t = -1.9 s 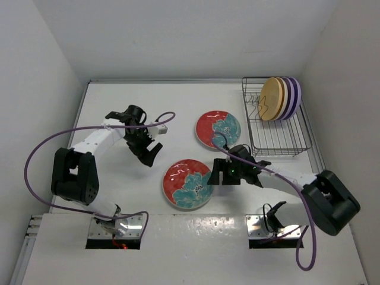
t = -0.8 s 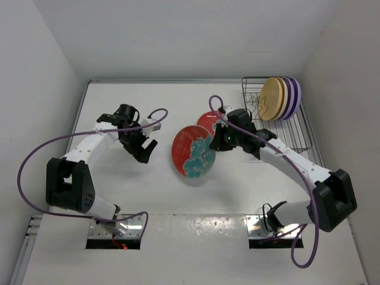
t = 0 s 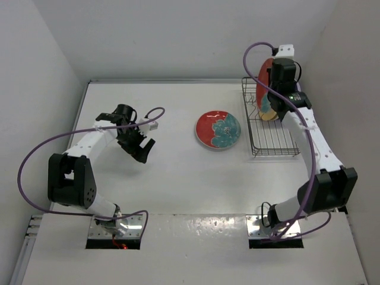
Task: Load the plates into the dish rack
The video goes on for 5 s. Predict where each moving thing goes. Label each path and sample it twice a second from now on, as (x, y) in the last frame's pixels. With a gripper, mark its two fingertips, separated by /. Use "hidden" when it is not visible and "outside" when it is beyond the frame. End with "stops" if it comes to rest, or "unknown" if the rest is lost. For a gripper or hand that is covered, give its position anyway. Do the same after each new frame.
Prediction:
red and teal floral plate: (267, 87) (265, 94) (265, 96) (265, 97) (265, 97) (265, 97) (265, 97) (264, 92) (262, 90) (260, 88) (258, 89)
red and teal floral plate: (218, 129) (218, 129) (218, 129) (218, 129) (218, 129) (218, 129) (218, 128) (213, 125) (199, 140) (188, 149) (187, 157)
wire dish rack: (276, 116) (276, 116) (276, 116) (276, 116) (276, 116) (276, 116) (276, 116) (275, 110) (271, 108) (266, 107) (264, 108)
robot's right gripper: (282, 81)/(282, 81) (280, 80)/(280, 80) (271, 89)/(272, 89) (264, 81)/(286, 78) (226, 148)/(241, 154) (222, 143)/(231, 156) (227, 136)/(231, 145) (230, 139)/(230, 139) (218, 147)/(218, 147) (208, 148)/(211, 149) (209, 157)/(210, 157)

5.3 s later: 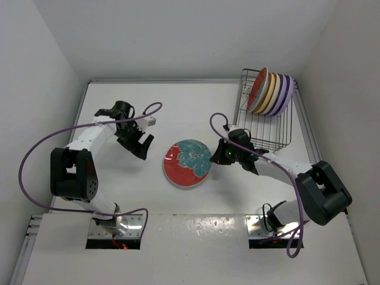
red and teal floral plate: (188, 163) (191, 167) (189, 168) (187, 169) (196, 148) (225, 83) (247, 76) (251, 83) hidden (257, 95) (257, 95)
wire dish rack: (264, 109) (264, 109) (264, 109) (264, 109) (264, 109) (264, 109) (264, 109) (264, 109) (267, 111) (274, 113) (274, 113)
robot's left gripper: (133, 148)/(145, 158) (145, 157)/(155, 168) (161, 167)/(167, 176) (163, 173)/(167, 178) (154, 149)/(161, 158) (135, 128)/(145, 136) (133, 133)/(144, 139) (131, 136)/(142, 142) stops
robot's right gripper: (211, 159)/(211, 159) (215, 164)/(215, 164) (212, 168)/(215, 168) (203, 169)/(205, 169) (204, 159)/(204, 159) (238, 82)/(239, 82) (262, 75)/(262, 75) (256, 85)/(256, 85) (263, 91)/(263, 91) (266, 95)/(267, 95) (251, 93)/(272, 93)

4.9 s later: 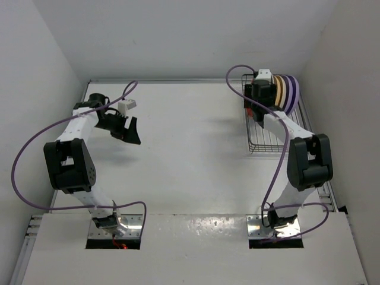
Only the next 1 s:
robot's left gripper: (130, 138)/(141, 143) (125, 134)/(137, 140) (119, 135)/(135, 142)
robot's right gripper: (252, 99)/(268, 99) (259, 91)/(285, 90) (236, 175)/(252, 179)

